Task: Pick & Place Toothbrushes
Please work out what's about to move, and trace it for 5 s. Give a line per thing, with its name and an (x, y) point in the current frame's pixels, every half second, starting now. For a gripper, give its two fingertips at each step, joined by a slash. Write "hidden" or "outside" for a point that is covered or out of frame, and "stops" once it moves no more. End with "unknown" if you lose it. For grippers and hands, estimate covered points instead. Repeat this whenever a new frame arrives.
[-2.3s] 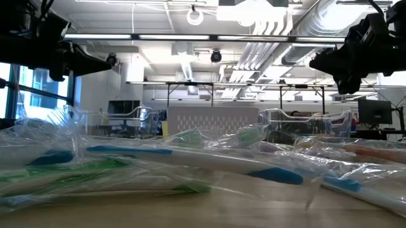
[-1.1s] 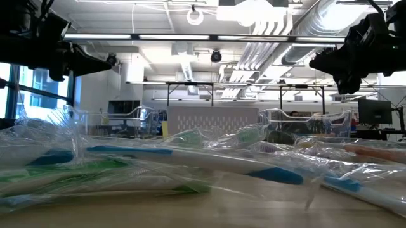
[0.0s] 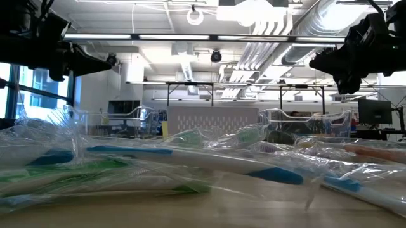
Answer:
robot's right gripper: (311, 66)/(311, 66) (311, 66)/(311, 66) (311, 66)/(311, 66) (310, 66)/(310, 66) (311, 67)/(311, 67) (310, 60)/(310, 60) (311, 59)/(311, 59) (308, 46)/(308, 46) (298, 61)/(298, 61) (315, 78)/(315, 78) (332, 95)/(332, 95)

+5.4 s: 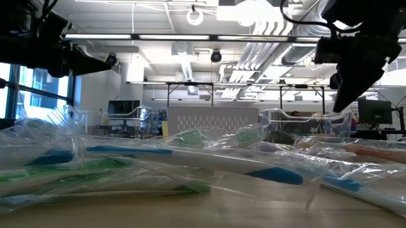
green and white wrapped toothbrush: hidden hidden hidden hidden hidden hidden (348, 132) (317, 93) (286, 54) (258, 35) (234, 46)
robot's right gripper: (336, 111)/(336, 111) (346, 128)/(344, 129) (360, 147)/(356, 146) (365, 156)/(361, 154) (362, 155)/(361, 155) (358, 150)/(358, 150) (352, 135)/(351, 135) (339, 112)/(339, 112) (284, 48)/(283, 49) (251, 22)/(251, 22) (220, 30)/(220, 30)

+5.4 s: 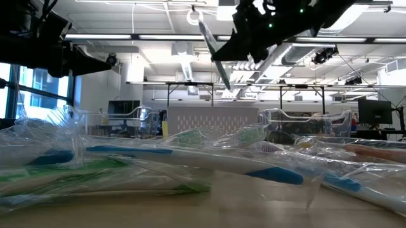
green and white wrapped toothbrush: (215, 55) (214, 68) (209, 89) (211, 94) (213, 99) hidden hidden hidden hidden hidden hidden
robot's right gripper: (216, 58)/(216, 58) (215, 72)/(216, 72) (214, 97)/(215, 97) (221, 106)/(221, 106) (221, 107)/(221, 107) (221, 108)/(223, 108) (219, 77)/(221, 79) (253, 67)/(253, 67) (276, 78)/(276, 79) (276, 76)/(276, 76) (313, 73)/(313, 73)

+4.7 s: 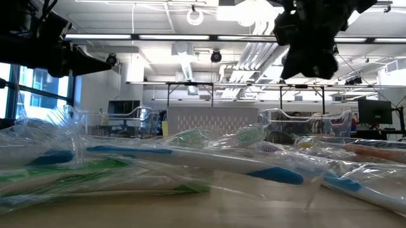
orange and white wrapped toothbrush: (364, 150) (364, 150) (364, 150) (364, 150) (364, 150) (364, 150) (364, 150) (364, 150) (364, 150) (364, 150) (356, 120)
robot's right gripper: (287, 76)/(287, 76) (330, 68)/(330, 68) (360, 91)/(360, 91) (385, 104)/(385, 104) outside outside outside (394, 134)/outside (390, 164)/(403, 170) (405, 170)/outside (400, 134)/(401, 136)

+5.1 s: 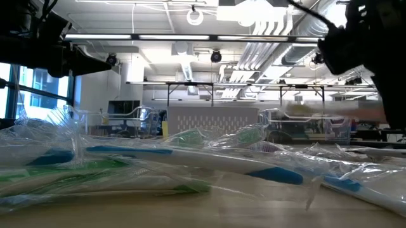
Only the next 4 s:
orange and white wrapped toothbrush: (354, 113) (326, 86) (301, 74) (277, 71) (284, 77) (285, 95) (286, 112) (291, 126) (296, 139)
robot's right gripper: (389, 120)/(390, 122) (324, 81)/(325, 82) (300, 86)/(301, 87) (279, 78)/(280, 78) (290, 81)/(290, 80) (290, 101)/(291, 100) (289, 113)/(290, 112) (287, 116)/(290, 113) (285, 105)/(288, 103)

